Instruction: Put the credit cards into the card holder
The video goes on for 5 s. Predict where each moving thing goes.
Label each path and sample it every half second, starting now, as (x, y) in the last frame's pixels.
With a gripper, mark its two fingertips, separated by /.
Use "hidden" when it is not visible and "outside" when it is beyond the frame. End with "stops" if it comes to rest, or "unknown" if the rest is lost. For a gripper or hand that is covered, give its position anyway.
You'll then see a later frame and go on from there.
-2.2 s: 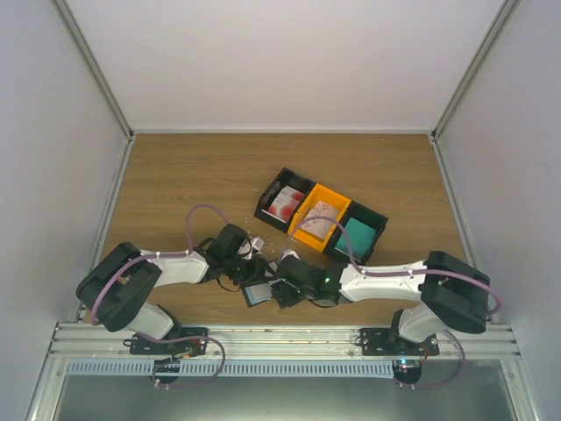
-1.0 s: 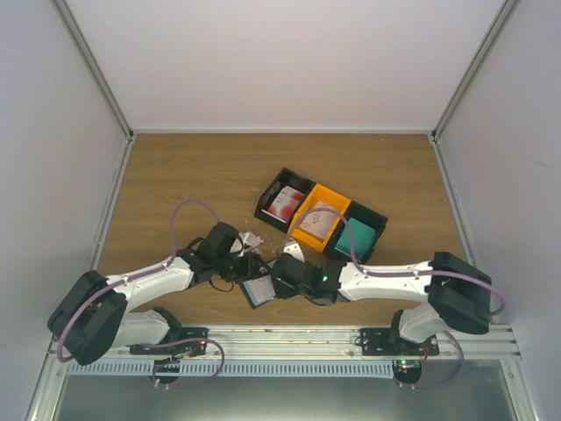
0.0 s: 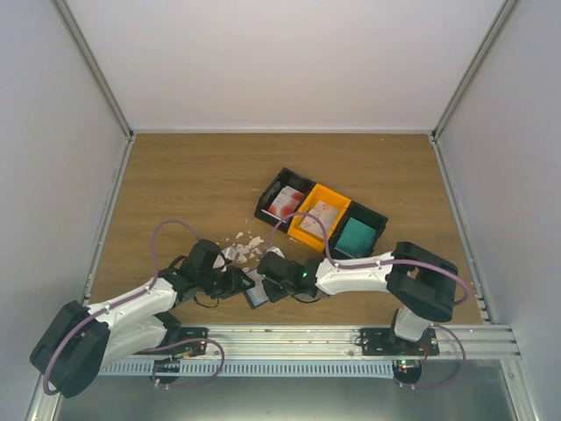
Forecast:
robot's left gripper: (246, 287)/(254, 284) (245, 285)/(253, 282) (245, 286)/(252, 282) (247, 286)/(254, 282) (248, 285)/(255, 282) (254, 285)/(261, 281) (259, 280)/(266, 277) (268, 273)/(274, 270) (273, 264)/(282, 259) (262, 261)/(273, 257) (248, 272)/(261, 268)
robot's right gripper: (269, 285)/(272, 283) (269, 283)/(272, 282) (269, 283)/(272, 282) (269, 283)/(272, 282) (269, 283)/(271, 282) (271, 281)/(274, 279) (275, 267)/(280, 265) (287, 262)/(293, 261) (292, 259)/(304, 257) (287, 273)/(295, 271) (286, 268)/(296, 265)

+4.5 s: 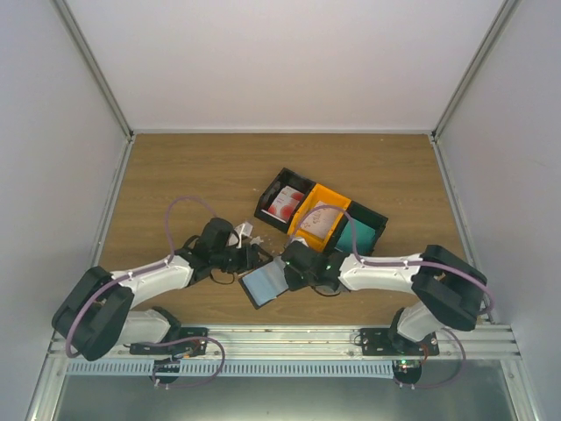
black and orange three-bin tray: (320, 218) (320, 218) (320, 218) (317, 216) (307, 209) (304, 207) (304, 208) (302, 209) (300, 211) stops
teal credit card: (356, 238) (356, 238) hidden hidden (337, 234) hidden hidden hidden hidden hidden hidden
red and white credit card: (286, 203) (286, 203) (286, 203) (284, 200) (276, 191) stops
robot's left gripper: (261, 262)/(272, 258) (247, 272)/(260, 268) (241, 274)/(256, 270) (241, 273)/(256, 269) (244, 272)/(258, 268) (253, 265)/(267, 261) stops
robot's right gripper: (287, 274)/(295, 271) (286, 267)/(297, 263) (318, 235)/(338, 233) (321, 241)/(336, 239) (303, 228)/(321, 224) (308, 242)/(328, 235) (306, 249)/(324, 242) (305, 254)/(320, 246) (306, 253)/(317, 248) stops

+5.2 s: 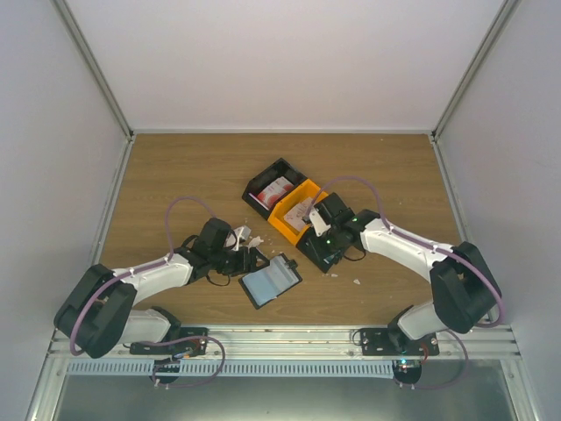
teal credit card: hidden (321, 247) (317, 241) (294, 257) (276, 274) (276, 275) (276, 275) (275, 276) (274, 278) (272, 279) (268, 280)
robot's left gripper: (255, 266)/(269, 262) (255, 266)/(269, 263) (255, 266)/(269, 262) (250, 261)/(263, 259) (243, 290)/(250, 287) stops
robot's right gripper: (308, 252)/(314, 249) (310, 250)/(311, 250) (314, 235)/(314, 235) (281, 257)/(281, 257) (272, 268)/(272, 268) (274, 268)/(274, 268) (277, 268)/(277, 268) (273, 269)/(273, 269) (273, 273)/(273, 273) (270, 274)/(270, 274) (268, 271)/(268, 271)

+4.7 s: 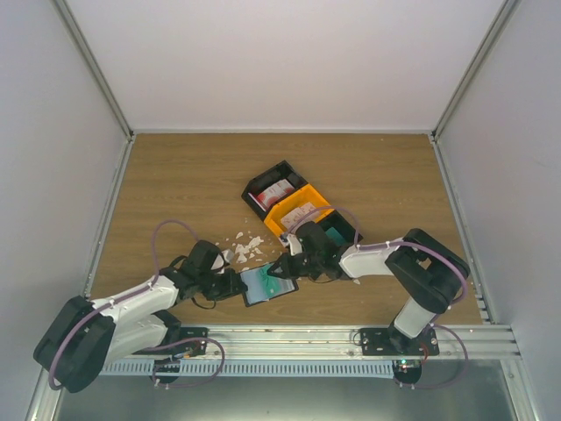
teal credit card: (270, 280) (266, 281) (263, 282) (259, 284) stops
robot's left gripper: (243, 290)/(247, 288) (243, 290)/(246, 288) (243, 290)/(246, 289) (244, 290)/(247, 288) (245, 290)/(248, 288) (245, 289)/(250, 288) (237, 268)/(249, 265) (224, 251)/(238, 245) stops
robot's right gripper: (268, 273)/(269, 273) (266, 272)/(266, 272) (261, 276)/(262, 276) (259, 278)/(263, 278) (260, 281)/(269, 281) (256, 279)/(267, 277) (263, 226)/(281, 220) (247, 204)/(262, 194) (244, 206)/(258, 195) (245, 212)/(258, 202) (245, 207)/(256, 198)

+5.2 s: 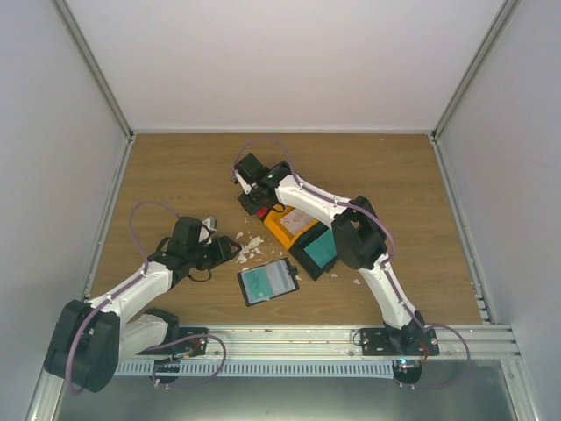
black and orange three-bin tray: (298, 218) (298, 218) (298, 218) (298, 218) (298, 218) (297, 218) (297, 218) (298, 218) (303, 222) (312, 227) (322, 230)
red and white credit card: (266, 205) (266, 205) (266, 205) hidden hidden hidden (265, 203) (264, 203) (268, 205) (277, 209) (286, 214)
robot's left gripper: (228, 253)/(240, 247) (228, 254)/(241, 248) (228, 256)/(241, 249) (229, 255)/(241, 249) (229, 256)/(242, 249) (229, 256)/(242, 250) (230, 253)/(244, 246) (226, 218)/(244, 208) (240, 195)/(255, 189) (258, 201)/(264, 199) (264, 205)/(270, 203)
robot's right gripper: (247, 205)/(255, 200) (248, 206)/(256, 199) (248, 208)/(261, 199) (249, 209)/(258, 202) (247, 207)/(262, 195) (245, 212)/(254, 205) (246, 193)/(258, 185) (255, 196)/(267, 188) (265, 205)/(276, 198) (279, 205)/(291, 198) (282, 213)/(290, 207)

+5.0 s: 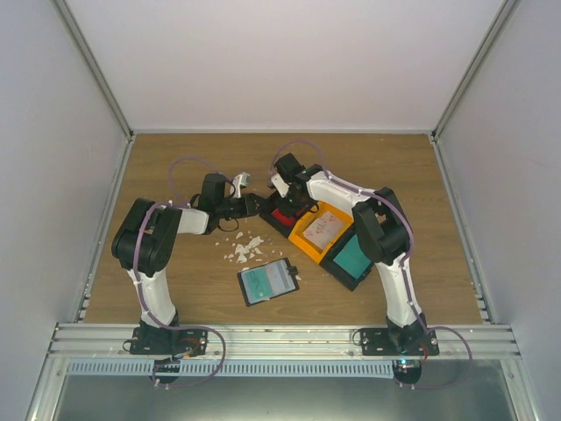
robot's left gripper: (264, 205)/(270, 203) (265, 206)/(269, 205) (264, 207)/(269, 205) (262, 214)/(269, 211) (264, 217)/(269, 215) (265, 218)/(270, 216) (264, 219)/(270, 216) (267, 223)/(274, 220) stops
robot's right gripper: (282, 213)/(291, 206) (277, 217)/(282, 213) (281, 211)/(288, 207) (280, 212)/(291, 205) (277, 214)/(286, 209) (274, 212)/(281, 208) (283, 207)/(297, 199) (288, 210)/(307, 197) (285, 212)/(299, 204) (279, 215)/(294, 208) (277, 213)/(291, 207)

